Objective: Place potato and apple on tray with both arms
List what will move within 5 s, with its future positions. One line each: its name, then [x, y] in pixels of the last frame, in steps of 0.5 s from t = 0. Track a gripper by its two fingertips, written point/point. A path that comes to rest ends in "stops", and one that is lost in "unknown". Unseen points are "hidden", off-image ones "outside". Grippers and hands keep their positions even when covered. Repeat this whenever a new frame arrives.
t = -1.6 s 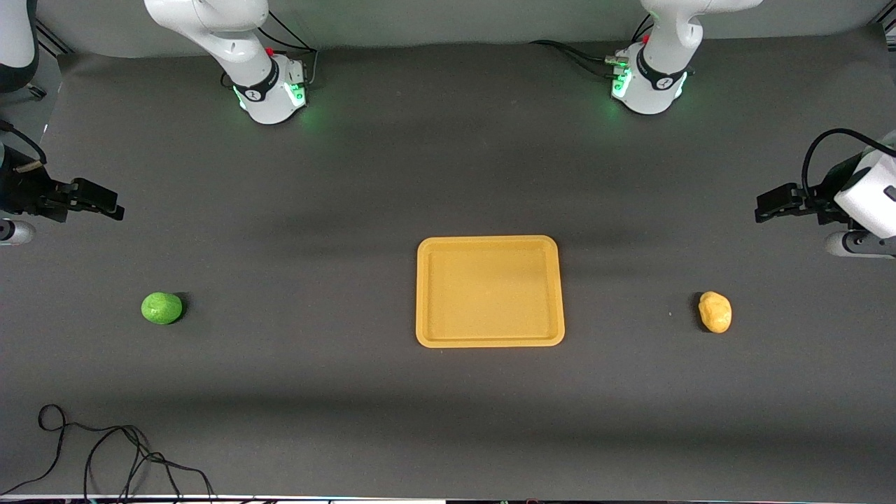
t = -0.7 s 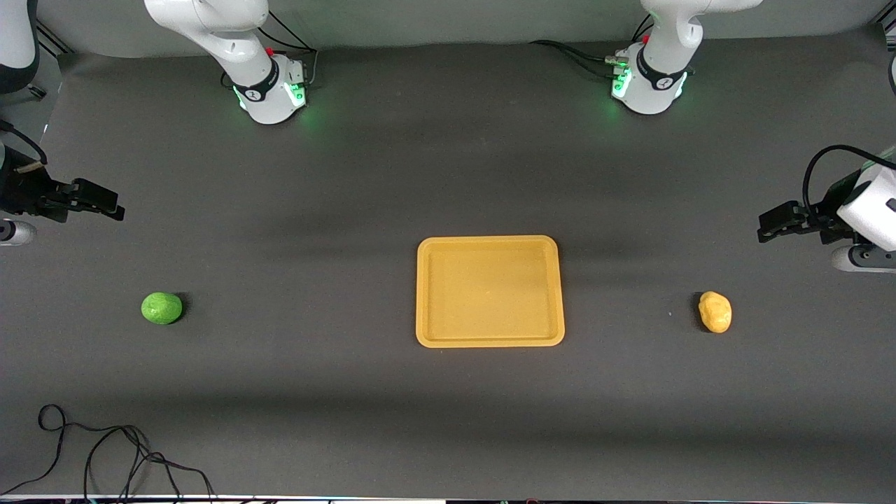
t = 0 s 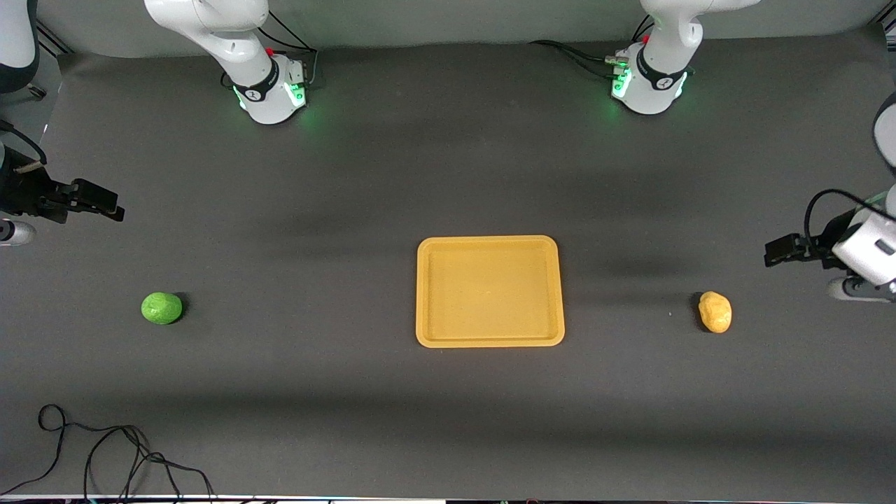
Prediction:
yellow potato: [715, 312] [715, 312] [715, 312] [715, 312] [708, 312] [694, 310] [598, 300] hidden hidden hidden hidden
robot's left gripper: [769, 261]/[822, 263] [750, 292]/[796, 296] [717, 305]/[757, 310] [706, 301]/[743, 305] [702, 304]/[727, 307] [683, 299]/[708, 299] [563, 287]/[587, 281] [521, 288]/[544, 282] [523, 289]/[546, 283] [524, 289]/[549, 283] [521, 298]/[557, 288]
robot's right gripper: [68, 218]/[120, 216] [67, 219]/[119, 218] [66, 220]/[118, 219] [66, 220]/[119, 219] [67, 220]/[120, 219] [67, 220]/[119, 219] [51, 221]/[104, 220] outside/[45, 233] [58, 293]/[103, 286] [118, 307]/[155, 302] [137, 313]/[172, 309]

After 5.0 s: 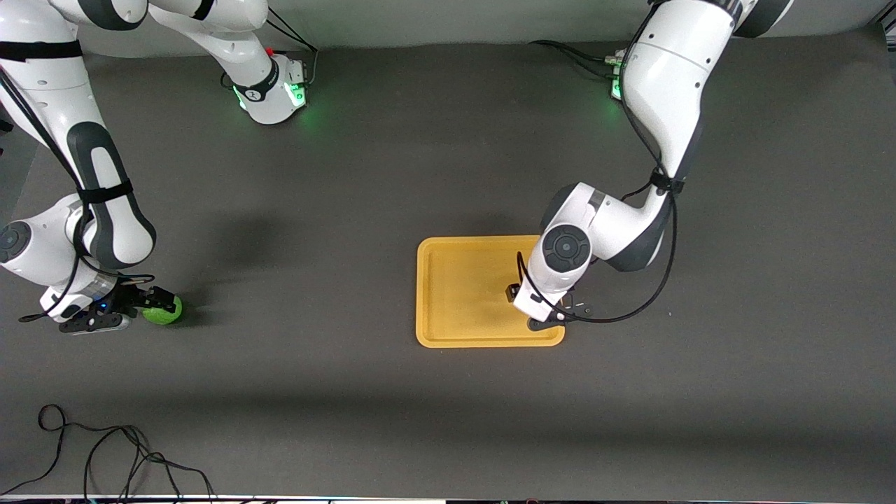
green apple: [161, 308] [133, 305] [105, 302] [82, 281] hidden hidden hidden hidden hidden hidden [483, 290]
robot's left gripper: [521, 297]/[556, 287] [593, 287]/[636, 273] [653, 265]/[700, 252] [704, 243]/[754, 232] [705, 235]/[756, 229] [737, 218]/[792, 215] [749, 198]/[804, 198] [746, 201]/[800, 202] [747, 203]/[802, 204] [747, 207]/[801, 208] [757, 207]/[812, 206]
robot's right gripper: [136, 313]/[171, 309] [146, 318]/[174, 314] [118, 321]/[147, 314] [54, 291]/[93, 282] [244, 274]/[284, 271] [408, 256]/[444, 259] [450, 289]/[481, 293] [464, 296]/[493, 298] [468, 296]/[496, 298] [457, 293]/[495, 297] [405, 262]/[451, 270]

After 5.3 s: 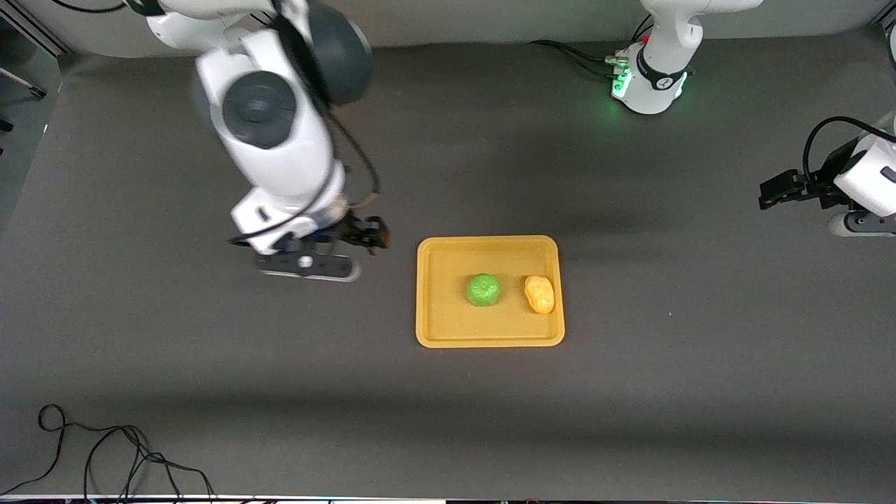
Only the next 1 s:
robot's right gripper: [317, 245]/[371, 250] [164, 231]/[220, 227] [81, 224]/[134, 219]

